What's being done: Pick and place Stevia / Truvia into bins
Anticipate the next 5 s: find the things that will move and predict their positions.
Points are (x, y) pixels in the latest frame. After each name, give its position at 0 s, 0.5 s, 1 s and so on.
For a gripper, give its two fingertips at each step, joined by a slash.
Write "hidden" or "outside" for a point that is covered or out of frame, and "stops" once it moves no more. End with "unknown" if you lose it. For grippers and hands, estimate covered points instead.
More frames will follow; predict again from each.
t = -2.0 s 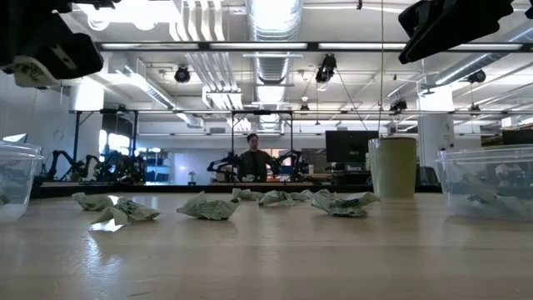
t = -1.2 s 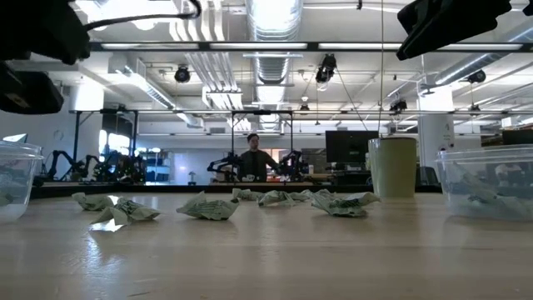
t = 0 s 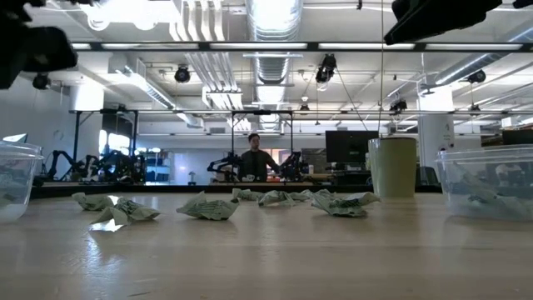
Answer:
pale green sweetener packet: (330, 198) (330, 198) (330, 198) (330, 198) (330, 198) (330, 198) (330, 198) (330, 198) (342, 168) (357, 130) (371, 92)
robot's left gripper: (5, 85)/outside (139, 67)/(127, 67) (144, 91)/(137, 97) (148, 82)/(143, 88) stops
robot's right gripper: (392, 42)/(387, 44) (357, 72)/(355, 73) (344, 92)/(341, 93) (331, 148)/(325, 144) (328, 180)/(319, 177) (328, 194)/(319, 191) (331, 201)/(322, 198) (329, 200)/(325, 198) (335, 193)/(334, 193) (345, 149)/(344, 149) (377, 92)/(375, 93)

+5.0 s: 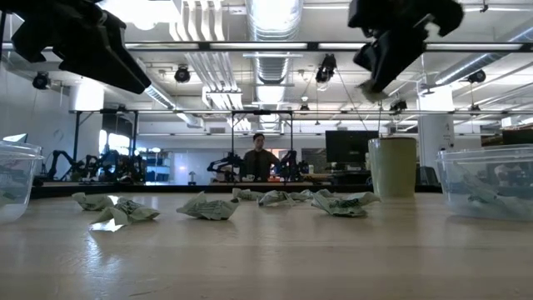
pale green sweetener packet: (371, 92) (431, 104) (474, 112) (488, 129) (492, 160) (488, 181) stops
robot's left gripper: (148, 82)/(143, 87) (150, 80)/(145, 85) (150, 80)/(145, 85) (150, 80)/(145, 85) (150, 80)/(145, 85) (151, 82)/(144, 85) (155, 120)/(143, 118) (195, 139)/(177, 138) (207, 188)/(187, 192) (210, 208)/(190, 214) (203, 210)/(198, 212)
robot's right gripper: (377, 92)/(375, 93) (445, 107)/(442, 108) (484, 111)/(480, 113) (490, 124)/(486, 126) (506, 136)/(490, 143) (457, 84)/(438, 92) (408, 70)/(397, 73) (410, 77)/(400, 79) (409, 77)/(400, 79) (411, 81)/(403, 83) (411, 82)/(404, 83)

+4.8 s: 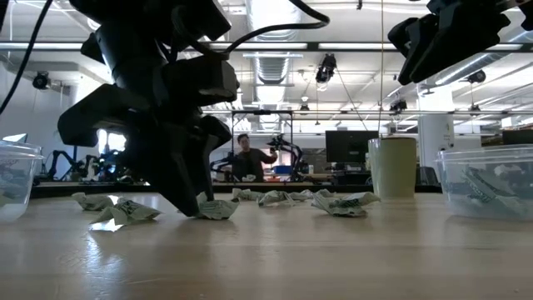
pale green sweetener packet: (208, 208) (217, 182) (148, 106) hidden hidden hidden (3, 187) stops
robot's left gripper: (207, 209)/(194, 213) (208, 188)/(207, 189) (141, 112)/(141, 112) (14, 82)/(12, 81) outside outside outside (107, 88)/(99, 83) (124, 83)/(119, 81) stops
robot's right gripper: (412, 82)/(403, 83) (412, 82)/(404, 84) (412, 84)/(405, 86) (409, 81)/(401, 83) (406, 78)/(399, 80) (405, 77)/(398, 79) (382, 58)/(374, 60) (366, 107)/(355, 107) (379, 156)/(357, 152) (375, 182)/(351, 174) (371, 200)/(349, 189)

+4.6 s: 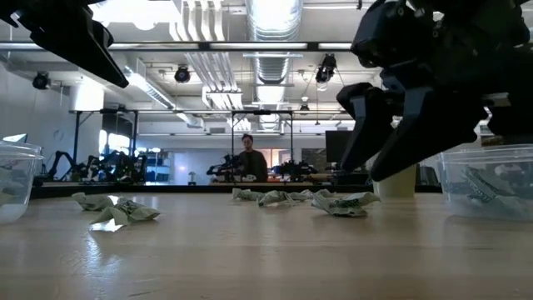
pale green sweetener packet: (353, 203) (350, 201) (347, 199) (344, 197) (339, 158) (385, 158) (444, 167) (503, 176) (515, 178) stops
robot's left gripper: (126, 82)/(122, 79) (126, 82)/(122, 80) (126, 82)/(121, 80) (126, 82)/(122, 80) (126, 82)/(122, 80) (129, 80)/(125, 78) (131, 78)/(127, 76) (133, 76)/(129, 73) (133, 76)/(129, 73) (122, 103)/(113, 101) (113, 182)/(103, 182)
robot's right gripper: (372, 177)/(348, 170) (368, 199)/(347, 188) (365, 204)/(352, 195) (354, 190)/(354, 190) (348, 141)/(348, 141) (384, 109)/(384, 109) (474, 84)/(474, 84) (491, 120)/(491, 120) (455, 107)/(455, 107) (412, 64)/(411, 64) (411, 64)/(411, 64)

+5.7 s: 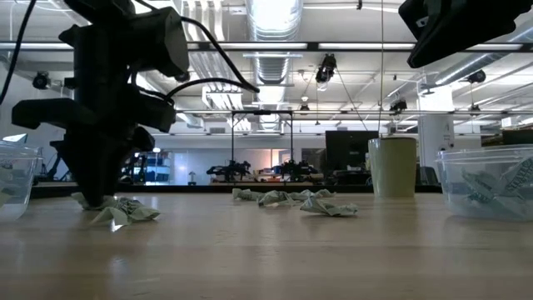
pale green sweetener packet: (94, 202) (94, 171) (88, 108) (27, 100) (5, 111) (4, 152) (5, 175) stops
robot's left gripper: (105, 204)/(99, 205) (108, 180)/(108, 180) (95, 111)/(95, 111) (31, 102)/(31, 102) (1, 117)/(1, 117) (2, 135)/outside (66, 124)/(51, 121) (143, 89)/(141, 93) (149, 80)/(149, 85) stops
robot's right gripper: (412, 66)/(412, 66) (412, 66)/(412, 66) (412, 66)/(412, 66) (412, 67)/(412, 67) (411, 66)/(411, 66) (411, 66)/(411, 66) (383, 58)/(383, 58) (338, 78)/(335, 80) (323, 156)/(314, 155) (325, 174)/(314, 175) (324, 199)/(312, 197)

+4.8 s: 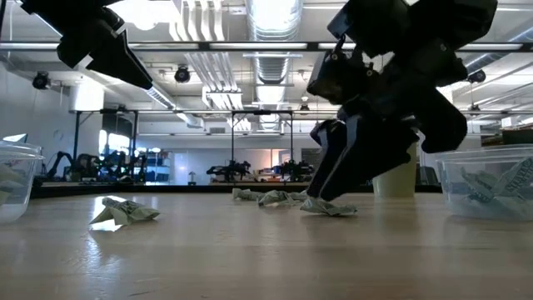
pale green sweetener packet: (328, 208) (328, 208) (325, 203) (335, 162) (403, 141) (485, 124) (487, 146) (487, 146) (483, 160) (479, 171) (479, 171)
robot's left gripper: (150, 79)/(151, 83) (150, 80)/(150, 85) (149, 82)/(149, 86) (149, 82)/(149, 86) (149, 82)/(149, 86) (150, 82)/(150, 86) (150, 81)/(150, 86) (150, 82)/(150, 86) (150, 81)/(150, 86) (129, 110)/(120, 110) (144, 148)/(135, 146)
robot's right gripper: (323, 197)/(312, 195) (325, 208)/(315, 205) (315, 208)/(313, 207) (317, 174)/(317, 174) (392, 124)/(392, 124) (469, 131)/(468, 132) (470, 150)/(470, 150) (471, 150)/(469, 150) (486, 141)/(473, 146) (464, 65)/(451, 73) (458, 43)/(446, 50)

